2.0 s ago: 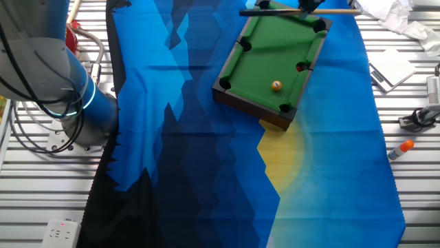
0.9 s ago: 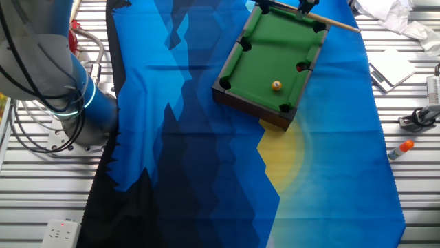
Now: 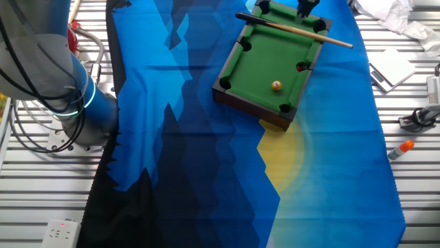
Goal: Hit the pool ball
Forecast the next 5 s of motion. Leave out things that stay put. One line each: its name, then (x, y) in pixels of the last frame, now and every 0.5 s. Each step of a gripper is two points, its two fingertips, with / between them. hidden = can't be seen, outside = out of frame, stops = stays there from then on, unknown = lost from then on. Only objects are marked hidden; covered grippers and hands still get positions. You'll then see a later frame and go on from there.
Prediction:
wooden cue stick with black handle: (291, 29) (291, 29) (291, 29) (290, 31) (290, 29) (291, 27) (291, 25) (290, 27) (293, 17) stops
gripper: (298, 18)/(297, 23) (300, 16)/(297, 30) (302, 26)/(299, 42) (303, 35)/(301, 45) (301, 39)/(301, 42) (303, 34)/(303, 37) (304, 32)/(303, 35) (303, 30)/(303, 35) (303, 25)/(303, 37) (299, 23)/(304, 33) (297, 16)/(306, 24)

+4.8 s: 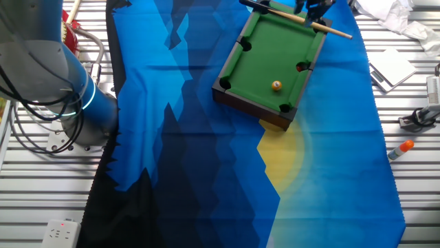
gripper: (296, 18)/(304, 28) (302, 11)/(311, 18) (301, 12)/(311, 19) (297, 13)/(306, 21) (293, 16)/(303, 23) (289, 17)/(299, 24) (287, 16)/(297, 23) (285, 14)/(295, 21) (284, 15)/(295, 21) stops

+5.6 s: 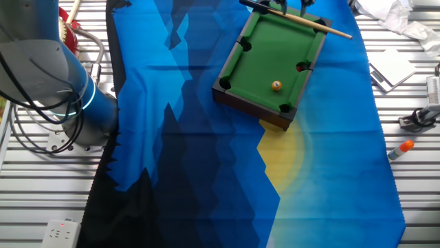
gripper: (286, 18)/(299, 19) (290, 19)/(303, 20) (290, 20)/(304, 19) (293, 21)/(302, 20) (293, 20)/(301, 20) (292, 20)/(301, 21) (292, 20)/(301, 20) (292, 20)/(301, 21) (286, 24)/(291, 24) (287, 24)/(287, 24) (286, 24)/(286, 24)

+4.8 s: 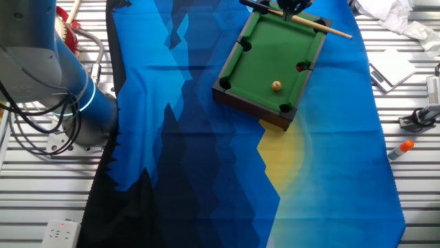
wooden cue stick with black handle: (293, 17) (293, 17) (293, 17) (293, 17) (293, 17) (288, 19) (279, 23) (267, 25) (255, 24) (254, 25) (253, 28)
gripper: (285, 25)/(285, 25) (285, 24)/(285, 25) (289, 17)/(288, 27) (295, 14)/(292, 29) (295, 20)/(293, 29) (294, 24)/(292, 32) (284, 30)/(284, 33) (268, 29)/(267, 32) (260, 29)/(260, 33) stops

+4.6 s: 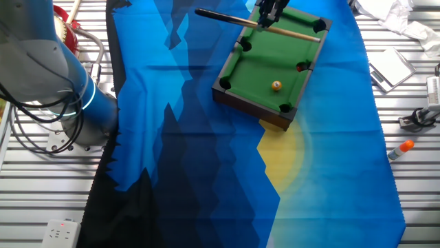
wooden cue stick with black handle: (254, 25) (253, 28) (230, 23) (216, 20) stops
gripper: (260, 30)/(259, 33) (260, 29)/(259, 33) (266, 24)/(263, 39) (267, 24)/(264, 39) (267, 24)/(264, 39) (267, 24)/(264, 39) (267, 24)/(264, 39) (288, 27)/(287, 38) (297, 28)/(297, 28) (290, 26)/(290, 33) (280, 28)/(280, 38)

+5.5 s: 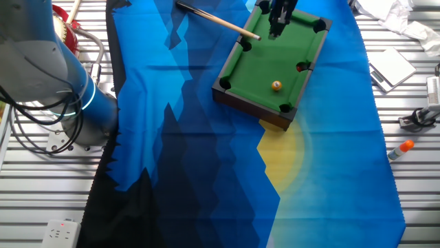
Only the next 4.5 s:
gripper: (272, 30)/(271, 41) (267, 34)/(266, 39) (267, 41)/(267, 49) (265, 43)/(264, 50) (264, 46)/(264, 46) (264, 46)/(264, 46) (265, 41)/(263, 51) (265, 42)/(262, 51) (264, 46)/(264, 46) (280, 46)/(280, 46)

